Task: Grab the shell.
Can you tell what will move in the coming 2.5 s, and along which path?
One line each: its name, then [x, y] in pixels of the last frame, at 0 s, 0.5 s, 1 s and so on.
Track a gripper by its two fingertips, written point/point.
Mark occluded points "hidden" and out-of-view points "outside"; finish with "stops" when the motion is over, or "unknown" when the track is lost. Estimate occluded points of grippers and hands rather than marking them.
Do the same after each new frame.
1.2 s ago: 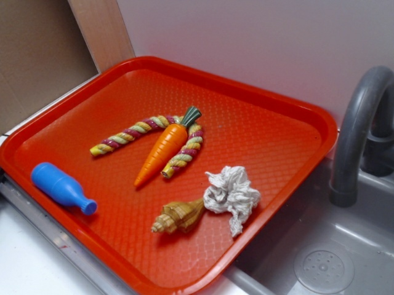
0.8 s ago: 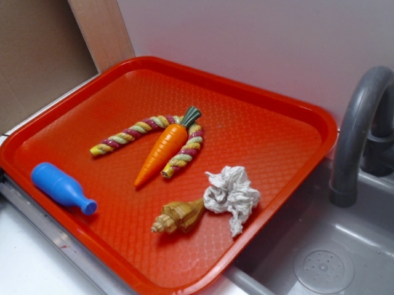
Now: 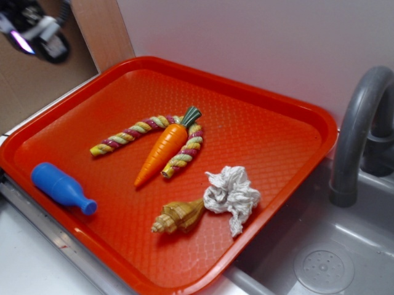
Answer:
tan spiral shell: [179, 217] [179, 217] [179, 217] [190, 220] [184, 214] [146, 133]
robot's right gripper: [42, 56]/[64, 63] [115, 146]/[137, 161] [146, 202]/[173, 235] [176, 220]/[205, 261] [182, 225]/[204, 257] [137, 142]/[162, 160]

